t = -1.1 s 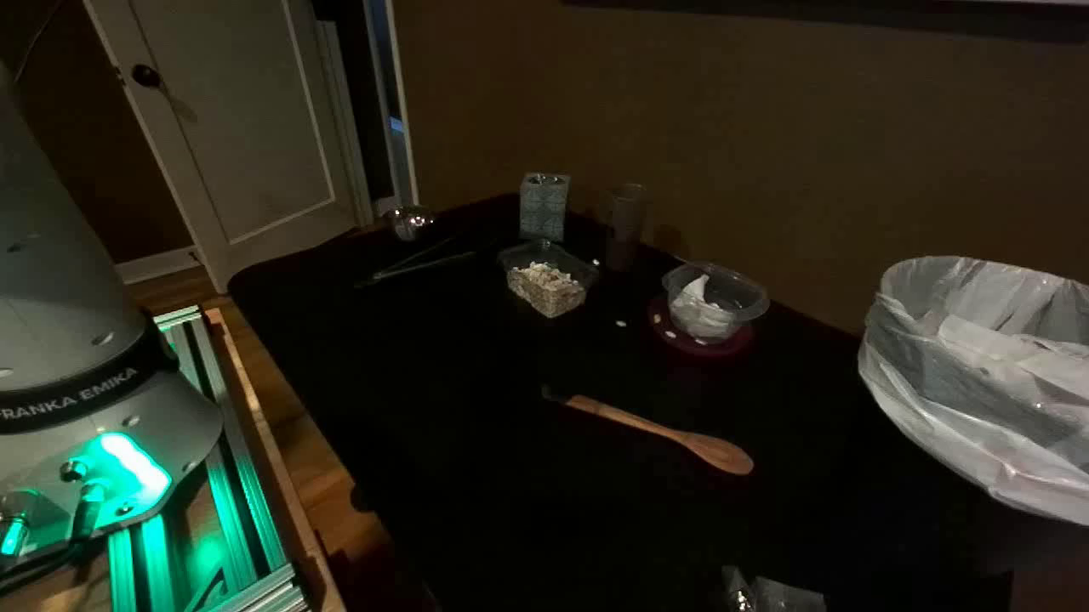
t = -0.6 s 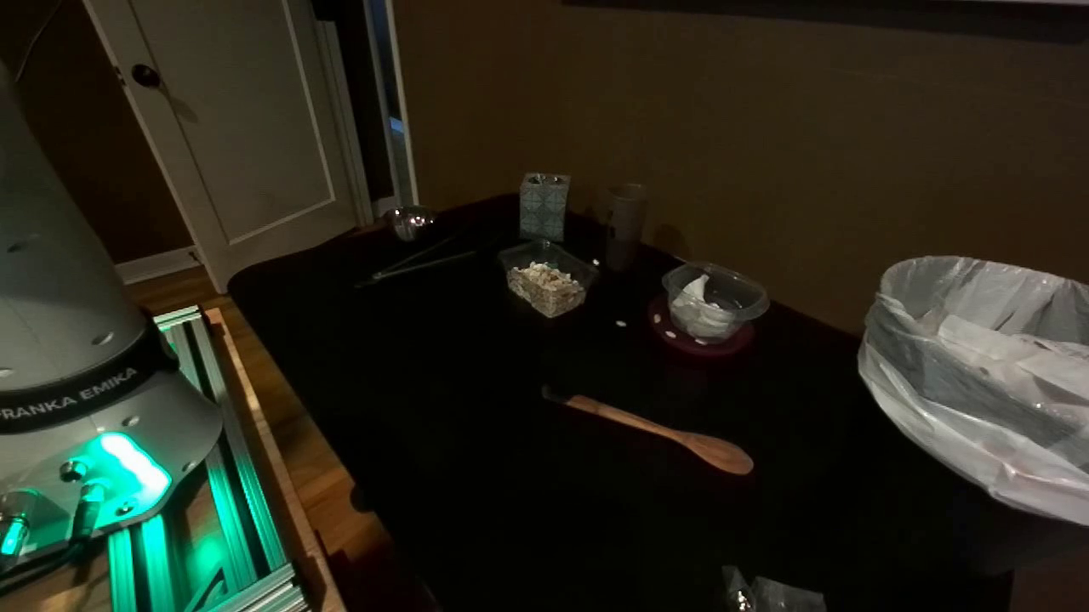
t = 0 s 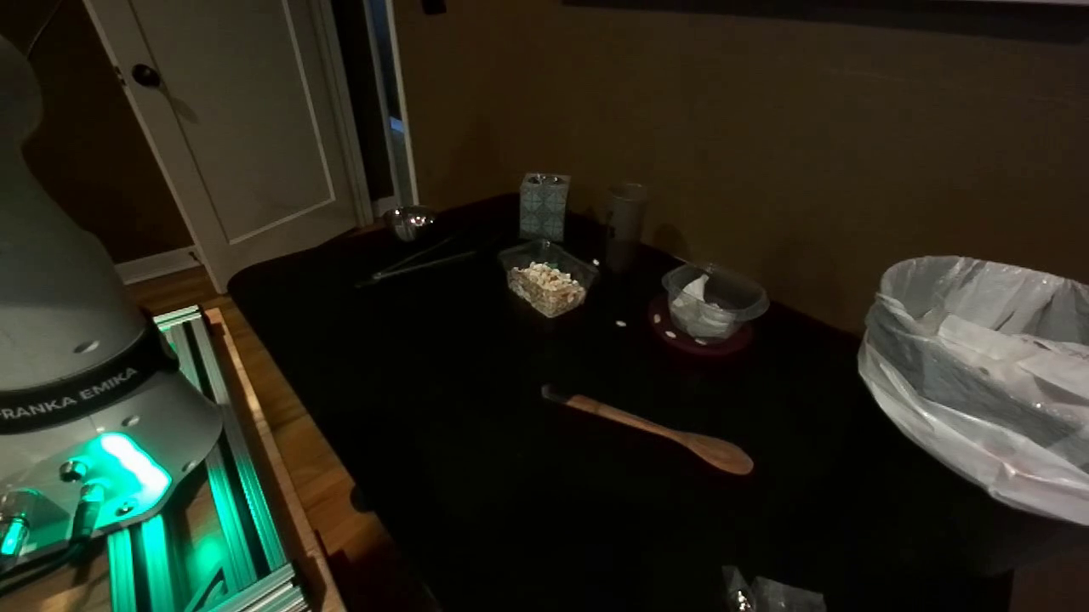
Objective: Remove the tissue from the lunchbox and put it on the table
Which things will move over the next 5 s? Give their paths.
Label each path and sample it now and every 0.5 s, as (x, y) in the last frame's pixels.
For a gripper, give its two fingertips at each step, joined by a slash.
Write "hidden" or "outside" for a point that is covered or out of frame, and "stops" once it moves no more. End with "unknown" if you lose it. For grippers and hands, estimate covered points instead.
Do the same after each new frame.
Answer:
gripper: (439, 14)/(437, 12) (541, 10)/(539, 3) (547, 7)/(545, 0) (587, 46)/(590, 28) (627, 119)/(625, 83) (634, 128)/(631, 92) (672, 173)/(654, 141) (693, 168)/(671, 135) (758, 148)/(711, 125) (760, 185)/(713, 158) (737, 221)/(694, 194)

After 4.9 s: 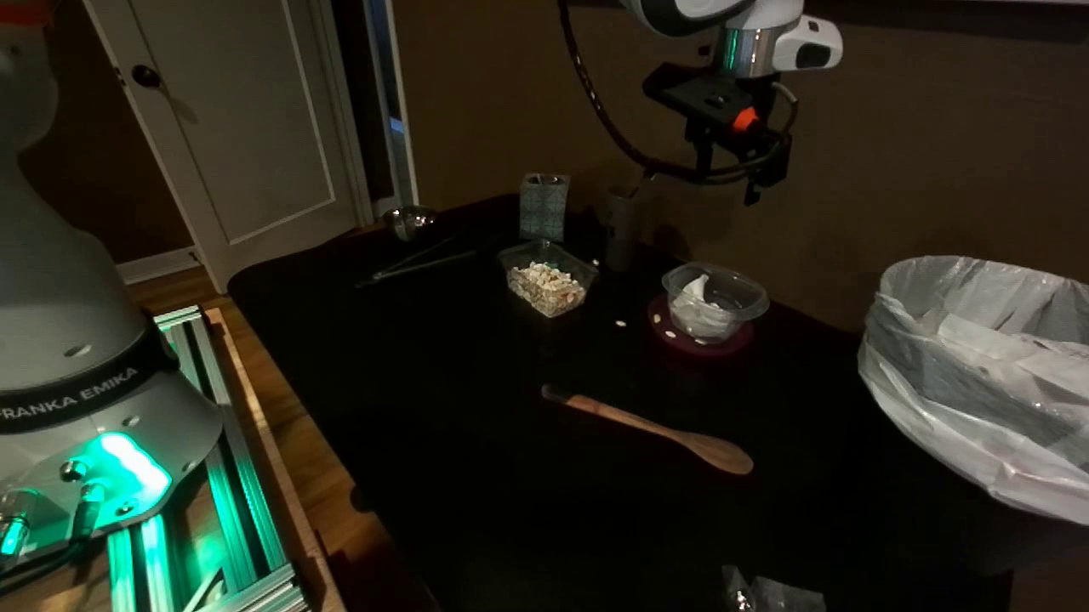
white crumpled tissue: (699, 309) (699, 309) (699, 309) (699, 309) (699, 309) (700, 311) (708, 303) (734, 268) (760, 233) (787, 234) (714, 281)
gripper: (750, 200)/(705, 173) (710, 268)/(670, 241) (723, 281)/(683, 256) (722, 295)/(688, 273) (727, 304)/(698, 284) (725, 313)/(702, 297) (712, 304)/(712, 304) (719, 258)/(719, 257) (758, 181)/(758, 181) (807, 169)/(806, 168) (734, 233)/(733, 233)

